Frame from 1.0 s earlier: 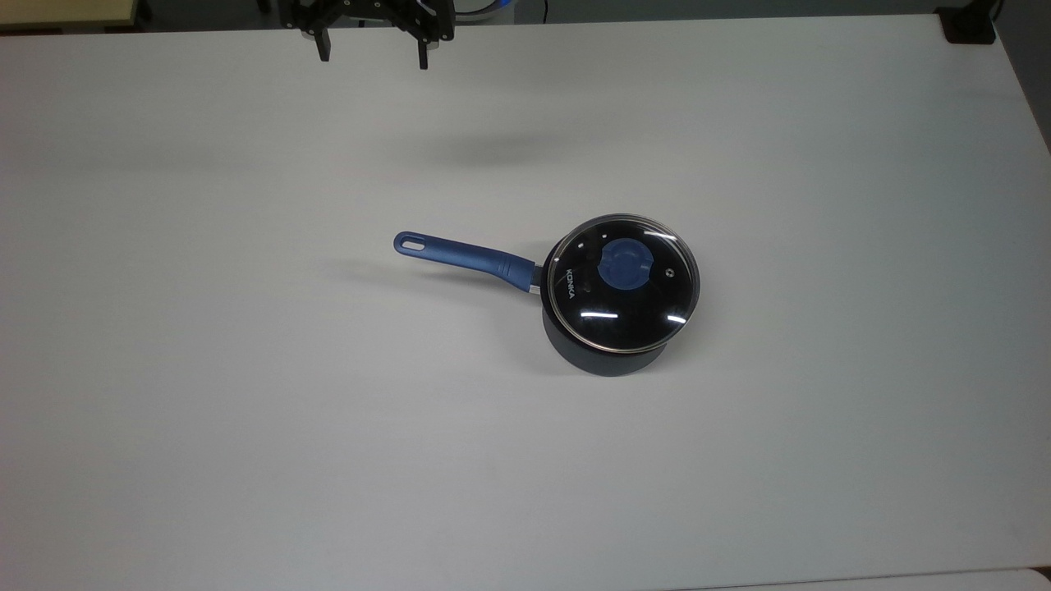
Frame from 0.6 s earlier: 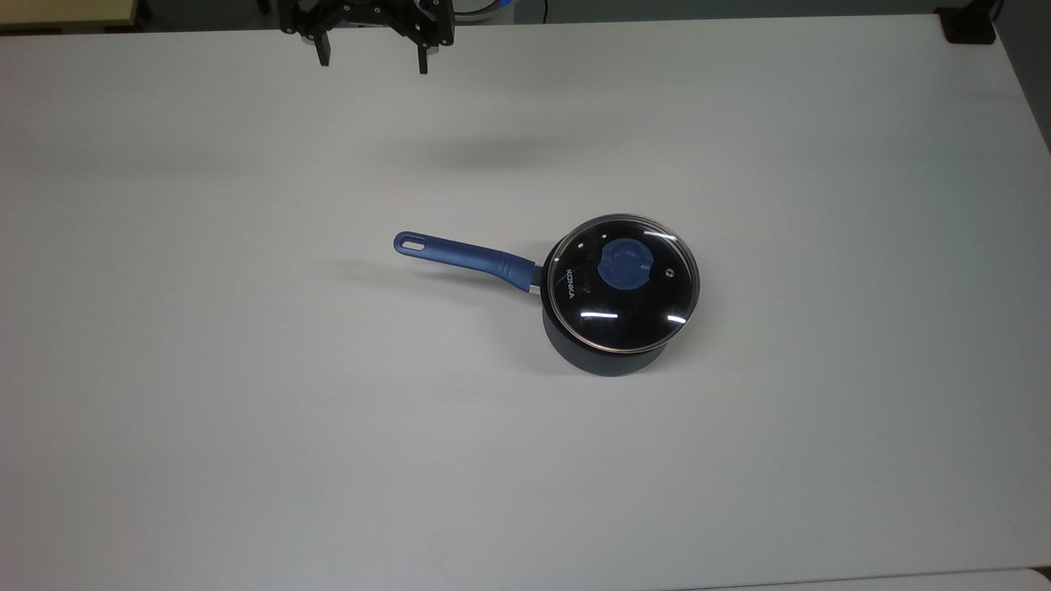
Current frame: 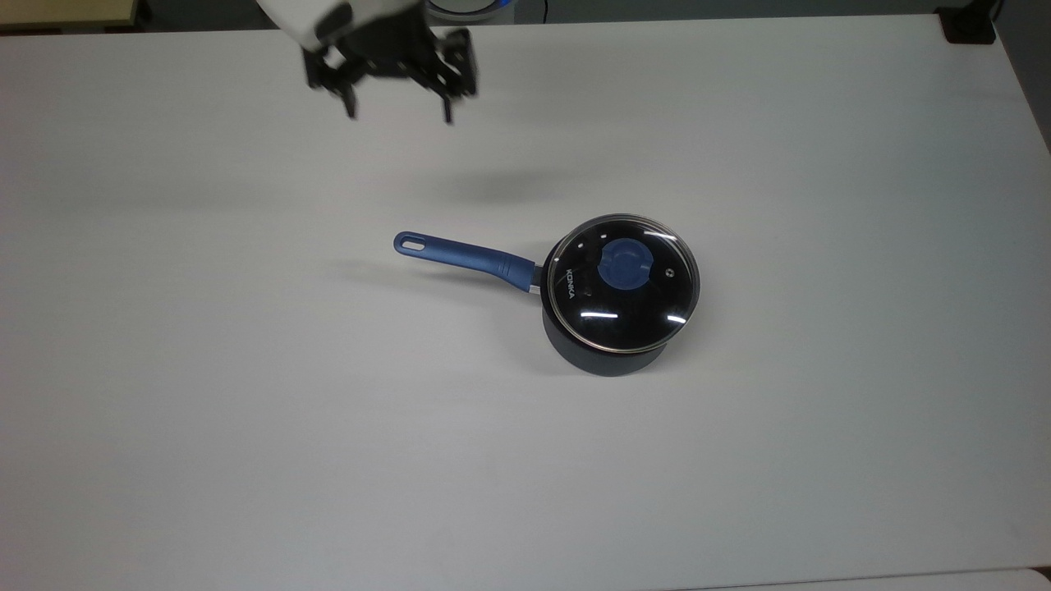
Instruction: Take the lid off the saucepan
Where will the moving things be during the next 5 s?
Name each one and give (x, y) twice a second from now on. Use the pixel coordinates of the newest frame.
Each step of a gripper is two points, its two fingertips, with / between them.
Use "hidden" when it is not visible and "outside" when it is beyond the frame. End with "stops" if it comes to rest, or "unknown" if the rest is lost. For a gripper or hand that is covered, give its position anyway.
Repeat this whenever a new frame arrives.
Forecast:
glass lid with blue knob: (622, 282) (622, 282) (622, 282) (616, 284) (614, 278) (535, 212) (489, 195) (468, 195) (462, 202) stops
gripper: (356, 109)/(443, 114) (511, 217)/(594, 230) (574, 258)/(654, 269) (598, 263)/(648, 270) (601, 261)/(652, 267) (508, 182)/(560, 185) (459, 164)/(503, 166) (450, 177)/(493, 179) (446, 182)/(488, 183) (432, 183)/(486, 185) (378, 106)/(459, 112)

